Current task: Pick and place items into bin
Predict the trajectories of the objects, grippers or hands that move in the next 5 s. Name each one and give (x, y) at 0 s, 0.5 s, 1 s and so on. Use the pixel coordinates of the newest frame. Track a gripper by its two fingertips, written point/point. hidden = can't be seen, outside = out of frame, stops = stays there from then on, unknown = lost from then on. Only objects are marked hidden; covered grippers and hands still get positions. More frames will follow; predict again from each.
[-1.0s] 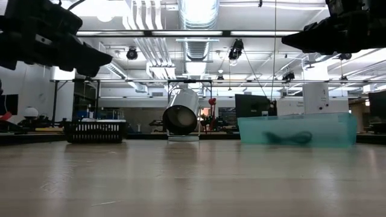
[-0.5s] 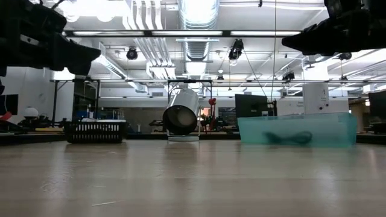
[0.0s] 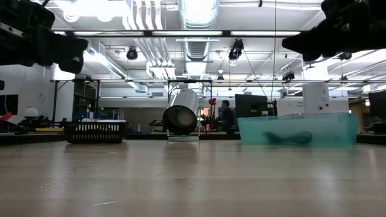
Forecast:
robot's left gripper: (85, 45)/(85, 45) (84, 48)/(84, 48) (85, 49)/(85, 49) (84, 49)/(84, 49) (78, 46)/(78, 46) (78, 46)/(78, 46) (81, 53)/(81, 53) (80, 48)/(80, 48) stops
robot's right gripper: (281, 44)/(280, 44) (289, 50)/(288, 51) (312, 61)/(312, 61) (305, 45)/(305, 45) (307, 47)/(307, 47) stops

